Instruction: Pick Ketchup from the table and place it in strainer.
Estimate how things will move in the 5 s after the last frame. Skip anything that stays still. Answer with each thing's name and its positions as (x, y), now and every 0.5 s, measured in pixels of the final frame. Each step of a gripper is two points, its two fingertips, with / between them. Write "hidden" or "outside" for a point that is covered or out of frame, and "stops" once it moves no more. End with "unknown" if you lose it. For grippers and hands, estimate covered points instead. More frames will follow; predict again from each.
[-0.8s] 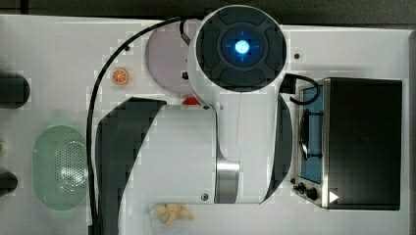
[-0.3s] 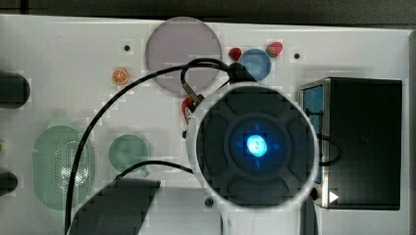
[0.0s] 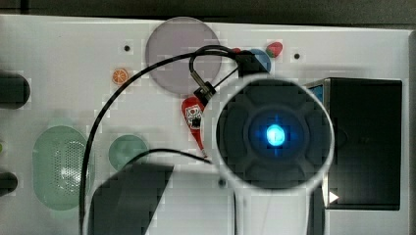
red ketchup bottle: (194, 121) (194, 121) (194, 121) (194, 121) (195, 121) (199, 120) (199, 120) (193, 113) (181, 99) (125, 126) (79, 143)
gripper: (243, 139)/(212, 102) (232, 122)/(200, 104) (223, 123)/(192, 119) (214, 109)/(185, 112) (212, 134)/(186, 137) (211, 133)/(186, 137) (208, 130)/(190, 133) (209, 135)/(190, 138) (198, 117)/(172, 121) (136, 137)/(109, 138) (76, 161)/(50, 160)

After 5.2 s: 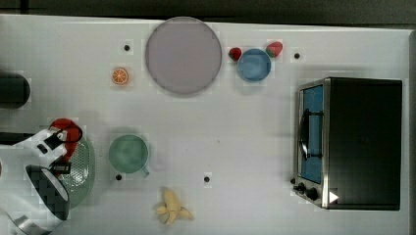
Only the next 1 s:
gripper: (62, 166)/(37, 165) (72, 165)/(39, 161) (95, 162)/(64, 154)

